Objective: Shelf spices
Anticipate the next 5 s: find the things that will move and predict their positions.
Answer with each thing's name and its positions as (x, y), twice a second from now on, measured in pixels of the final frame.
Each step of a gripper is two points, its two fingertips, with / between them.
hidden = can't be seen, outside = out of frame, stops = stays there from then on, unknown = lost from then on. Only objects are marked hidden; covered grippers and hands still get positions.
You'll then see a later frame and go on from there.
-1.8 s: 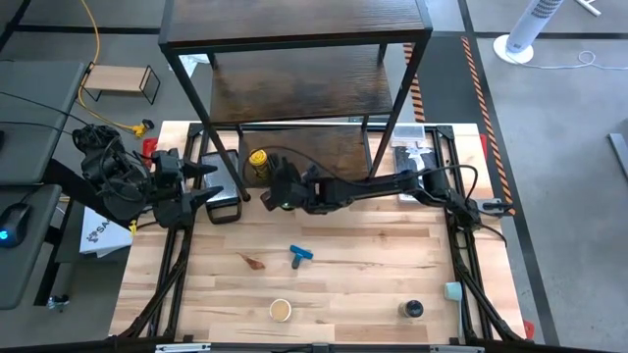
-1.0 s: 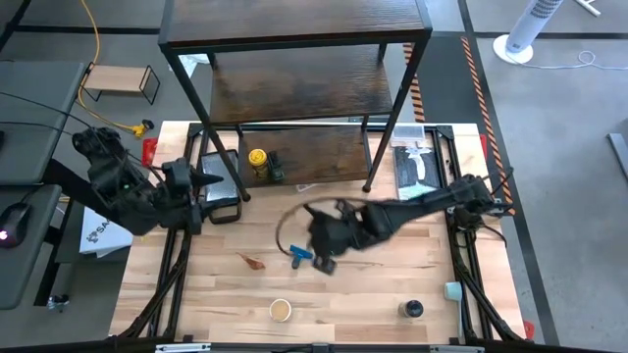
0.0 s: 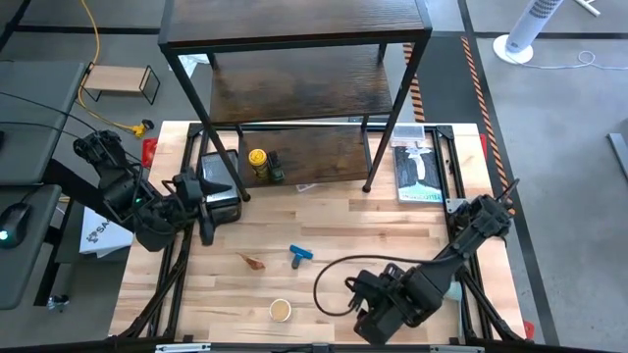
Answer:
robot's left gripper: (232, 187)/(240, 207) (234, 203)/(238, 224) (232, 202)/(236, 222) (232, 200)/(236, 221) (235, 207)/(240, 229) (241, 223)/(245, 244) (268, 263)/(263, 286) (276, 287)/(275, 307) (277, 299)/(273, 322) (284, 300)/(277, 322) (286, 300)/(276, 321)
robot's right gripper: (362, 316)/(372, 296) (361, 315)/(371, 294) (357, 310)/(368, 290) (357, 310)/(366, 289) (357, 310)/(365, 289) (355, 311)/(364, 290) (353, 308)/(363, 288) (352, 306)/(361, 285) (352, 307)/(361, 285) (350, 304)/(360, 283) (349, 301)/(358, 280)

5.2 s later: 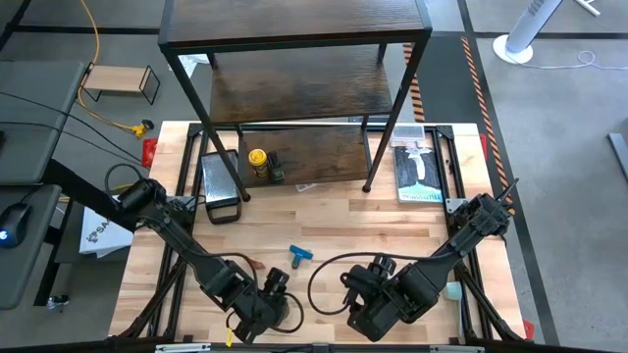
spice jar with tan lid: (281, 310) hidden hidden hidden hidden hidden hidden hidden hidden hidden (281, 261)
robot's left gripper: (285, 302)/(274, 323) (286, 302)/(275, 321) (289, 296)/(279, 315) (293, 291)/(283, 311) (300, 305)/(289, 325) (302, 298)/(290, 322) (298, 290)/(285, 314) (296, 292)/(283, 315) (297, 291)/(284, 314) (298, 284)/(288, 303) (288, 249)/(282, 272)
robot's right gripper: (349, 301)/(358, 280) (346, 297)/(356, 277) (346, 296)/(356, 276) (344, 294)/(354, 274) (343, 294)/(353, 274) (343, 294)/(353, 274) (342, 294)/(353, 274) (341, 293)/(353, 273) (341, 292)/(352, 273) (340, 293)/(352, 273) (309, 286)/(317, 263)

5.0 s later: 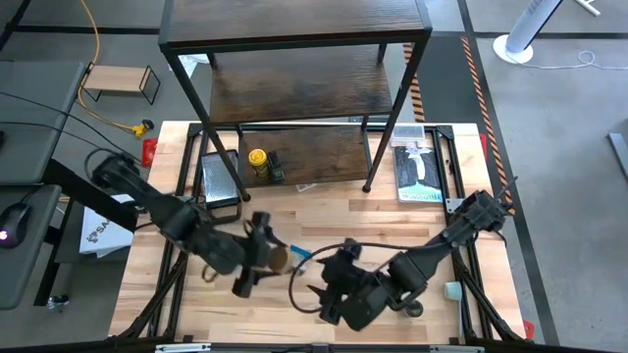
spice jar with tan lid: (281, 261) (281, 245) (284, 240) (287, 237) (288, 236) (279, 224) (267, 210) (256, 207) (261, 213) (272, 241) (273, 242)
robot's left gripper: (288, 249)/(282, 272) (284, 229)/(282, 253) (294, 220)/(293, 245) (294, 217)/(294, 243) (296, 215)/(296, 241) (289, 209)/(291, 233) (272, 185)/(276, 210) (260, 177)/(260, 202) (280, 192)/(280, 192) (261, 231)/(261, 231) (259, 241)/(262, 253)
robot's right gripper: (309, 286)/(317, 263) (287, 255)/(294, 231) (277, 249)/(285, 225) (272, 245)/(281, 223) (268, 248)/(278, 225) (274, 247)/(284, 224) (271, 246)/(280, 222) (268, 227)/(280, 202) (263, 223)/(274, 198) (281, 228)/(293, 205) (312, 250)/(324, 229)

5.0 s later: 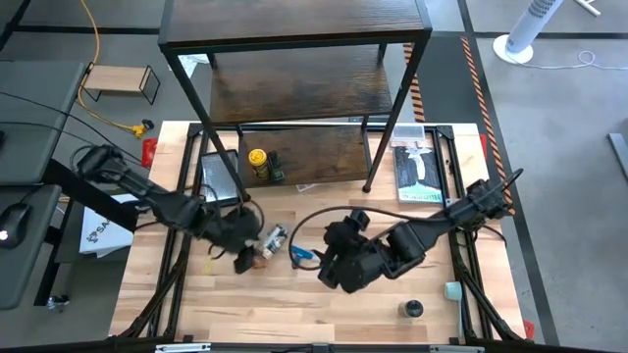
spice jar with tan lid: (273, 242) (278, 244) (282, 243) (282, 237) (292, 229) (308, 222) (310, 219) (312, 219) (331, 222) (314, 268) (307, 183)
robot's left gripper: (259, 241)/(262, 253) (272, 237)/(280, 255) (262, 242)/(274, 258) (274, 241)/(274, 260) (285, 217)/(284, 237) (303, 209)/(302, 229) (308, 207)/(308, 228) (312, 208)/(312, 229) (294, 209)/(296, 241) (233, 190)/(242, 213) (232, 198)/(240, 223)
robot's right gripper: (312, 250)/(324, 229) (327, 253)/(341, 234) (328, 253)/(342, 234) (322, 271)/(328, 247) (306, 249)/(308, 224) (318, 240)/(319, 216) (317, 232)/(319, 209) (319, 229)/(321, 208) (338, 233)/(343, 213) (309, 276)/(320, 261) (300, 194)/(313, 184)

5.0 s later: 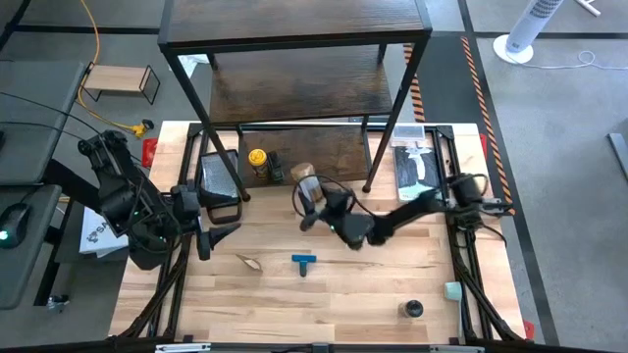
spice jar with tan lid: (307, 183) (283, 166) (290, 151) (294, 152) (294, 149) stops
robot's left gripper: (232, 198)/(240, 223) (226, 197)/(232, 225) (222, 191)/(228, 219) (221, 187)/(227, 215) (220, 187)/(227, 214) (220, 187)/(227, 214) (215, 179)/(222, 203) (211, 174)/(216, 194) stops
robot's right gripper: (300, 194)/(313, 184) (273, 167)/(289, 157) (285, 154)/(301, 149) (286, 158)/(302, 152) (287, 158)/(307, 154) (291, 171)/(310, 167) (315, 142)/(338, 143) (310, 179)/(328, 177) (253, 265)/(260, 253) (277, 169)/(292, 160) (282, 151)/(298, 146)

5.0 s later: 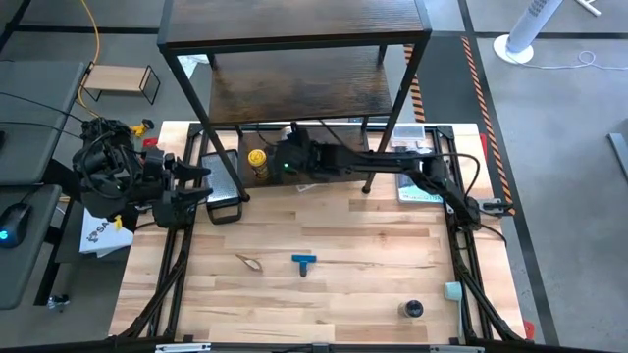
spice jar with tan lid: (291, 145) hidden hidden hidden hidden hidden hidden hidden hidden (291, 191) (265, 207)
robot's left gripper: (212, 172)/(214, 191) (211, 169)/(213, 186) (211, 169)/(213, 185) (211, 169)/(213, 185) (211, 169)/(213, 185) (211, 168)/(213, 185) (211, 168)/(213, 186) (211, 168)/(213, 185) (216, 191)/(216, 211) (221, 224)/(221, 240) (220, 199)/(219, 214)
robot's right gripper: (282, 151)/(298, 146) (284, 139)/(300, 134) (279, 144)/(294, 140) (285, 152)/(299, 147) (291, 158)/(302, 154) (288, 159)/(297, 154) (288, 164)/(303, 153) (296, 174)/(312, 163) (300, 184)/(311, 173) (297, 209)/(307, 194) (247, 217)/(257, 201)

